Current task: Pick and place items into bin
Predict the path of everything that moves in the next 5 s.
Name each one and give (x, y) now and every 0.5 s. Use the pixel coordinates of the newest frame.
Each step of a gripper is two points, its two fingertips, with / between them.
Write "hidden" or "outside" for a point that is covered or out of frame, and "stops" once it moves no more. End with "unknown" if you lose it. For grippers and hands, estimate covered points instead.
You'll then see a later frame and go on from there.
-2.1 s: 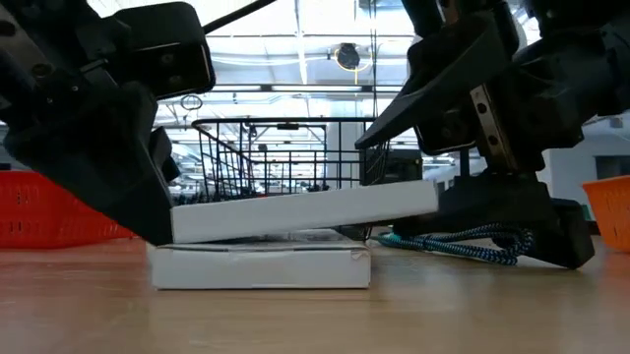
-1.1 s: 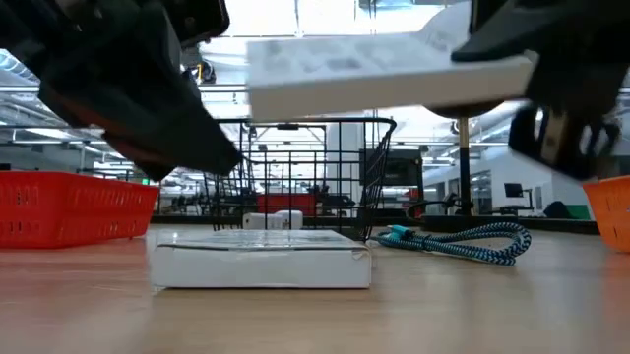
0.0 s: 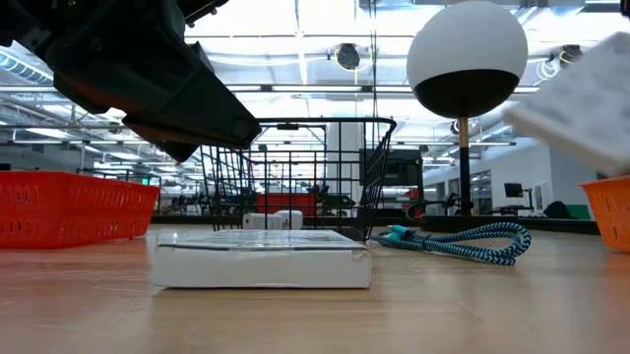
white cardboard box: (591, 106) (618, 95) hidden hidden hidden hidden hidden hidden hidden hidden hidden
white card reader box: (262, 259) (262, 259) (262, 259) (262, 259) (262, 259) (262, 259) (262, 259) (262, 259) (262, 259) (271, 258) (295, 258)
orange plastic basket: (610, 212) (610, 212) (610, 212) (617, 207) (622, 203) stops
robot's left gripper: (259, 134)/(255, 127) (261, 134)/(257, 127) (261, 135)/(257, 128) (259, 137)/(255, 131) (258, 138)/(254, 131) (258, 138)/(254, 131) (235, 158)/(230, 152) (199, 177)/(194, 172) (189, 235)/(187, 233) (213, 206)/(211, 203) (220, 298)/(220, 297)
robot's right gripper: outside outside outside outside outside outside outside outside (317, 110)/(324, 143) (367, 223)/(374, 233) (367, 223)/(374, 233)

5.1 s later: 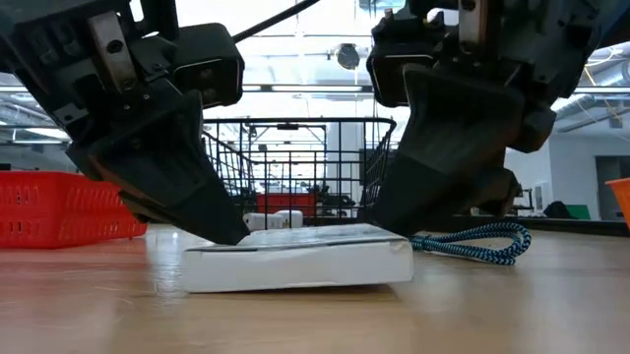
white card reader box: (299, 258) (321, 257) (343, 257) (355, 257) (360, 257) (361, 257) (363, 256) (359, 255) (357, 256) stops
robot's left gripper: (215, 302)/(215, 301) (206, 309)/(206, 309) (198, 319)/(198, 318) (208, 311)/(208, 311) (241, 274)/(241, 274) (298, 190)/(299, 189) (297, 228)/(298, 227) (284, 244)/(285, 243) (280, 248)/(280, 248) (277, 251)/(277, 250) (274, 253)/(274, 252)
robot's right gripper: (364, 218)/(371, 231) (356, 188)/(365, 211) (343, 140)/(349, 169) (366, 192)/(373, 209) (395, 166)/(396, 167) (451, 201)/(451, 201) (488, 224)/(481, 223) (504, 261)/(427, 233) (443, 262)/(408, 226) (418, 273)/(393, 239) (373, 222)/(359, 211)

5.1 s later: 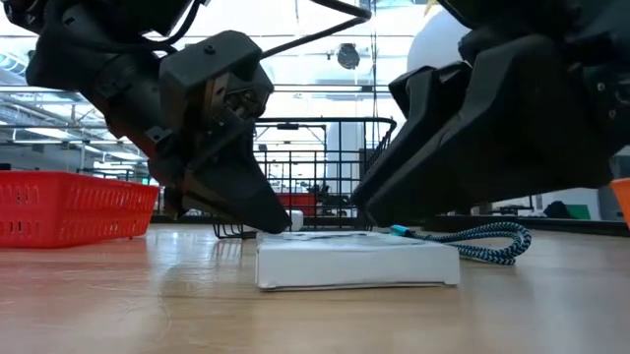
white card reader box: (354, 260) (350, 266) (350, 266) (366, 267) (298, 221) (268, 189) (267, 192) (270, 189) (270, 192) (259, 218) (248, 244)
robot's left gripper: (275, 250)/(275, 250) (281, 160)/(281, 159) (220, 211)/(220, 211) (246, 293)/(246, 293) (247, 290)/(248, 289) (255, 283)/(256, 282) (264, 276)/(265, 275) (283, 260)/(284, 260) (286, 256)/(287, 255) (278, 250)/(278, 248) (251, 237)/(252, 236)
robot's right gripper: (368, 215)/(357, 207) (390, 165)/(389, 165) (433, 238)/(433, 238) (413, 250)/(413, 250) (362, 195)/(362, 195) (335, 164)/(335, 164) (333, 164)/(333, 164) (307, 145)/(307, 145) (312, 148)/(312, 148) (315, 151)/(315, 151) (319, 175)/(319, 175)

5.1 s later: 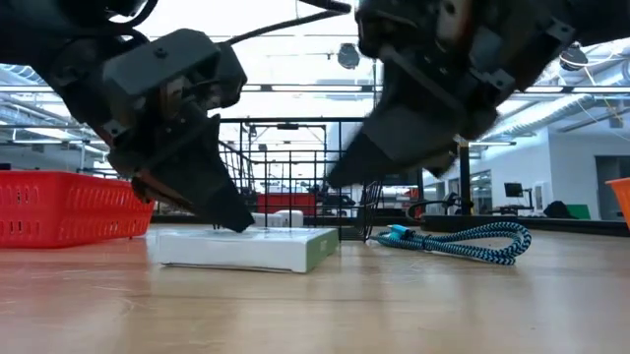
white card reader box: (246, 249) (233, 253) (226, 253) (225, 223) (223, 193) (214, 177) (212, 187) (256, 189) (239, 189) (246, 187) (246, 187)
blue braided cable: (456, 244) (456, 244) (457, 246) (448, 246) (440, 246) stops
robot's left gripper: (250, 232)/(251, 232) (285, 154)/(285, 152) (203, 205)/(204, 205) (202, 258)/(202, 258) (211, 241)/(211, 240) (202, 248)/(202, 246) (205, 249)/(205, 247) (230, 220)/(230, 216) (244, 209)/(245, 205) (247, 203)/(248, 199) (246, 204)/(247, 200)
robot's right gripper: (331, 187)/(331, 187) (339, 283)/(339, 283) (335, 290)/(335, 290) (292, 247)/(292, 247) (263, 185)/(263, 185) (253, 164)/(253, 164) (245, 152)/(245, 152) (258, 184)/(258, 184) (262, 190)/(262, 190) (267, 190)/(267, 190) (273, 189)/(273, 189)

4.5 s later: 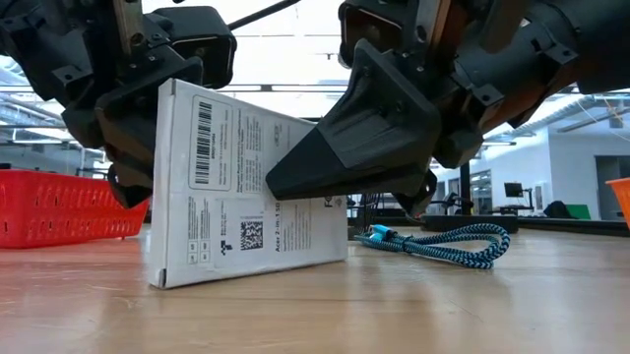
white card reader box: (246, 187) (246, 187) (242, 186) (239, 185) (237, 185) (243, 186) (328, 113) (522, 34) hidden hidden hidden
robot's left gripper: (247, 203)/(248, 199) (246, 204)/(247, 200) (244, 204)/(244, 200) (227, 232)/(227, 230) (221, 175)/(222, 172) (215, 159)/(216, 155) (214, 158)/(215, 155) (214, 156)/(215, 153) (217, 152)/(218, 149) stops
robot's right gripper: (267, 190)/(267, 190) (273, 189)/(273, 189) (256, 45)/(256, 47) outside/(283, 8) (319, 92)/(298, 107) (315, 135)/(296, 146) (351, 83)/(347, 90) outside outside outside outside

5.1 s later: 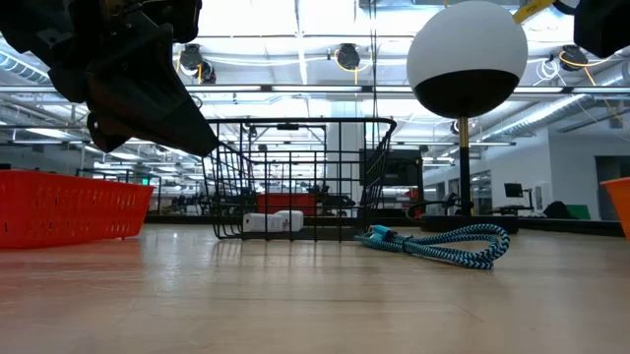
blue braided cable: (438, 246) (438, 246) (438, 246) (438, 246) (438, 246) (438, 246) (438, 246) (438, 246) (439, 246) (439, 247) (409, 250)
robot's right gripper: outside outside outside outside outside outside (437, 47)/(435, 117) (464, 132)/(471, 164) (469, 214)/(471, 223) (467, 241)/(469, 246) (474, 261)/(474, 262)

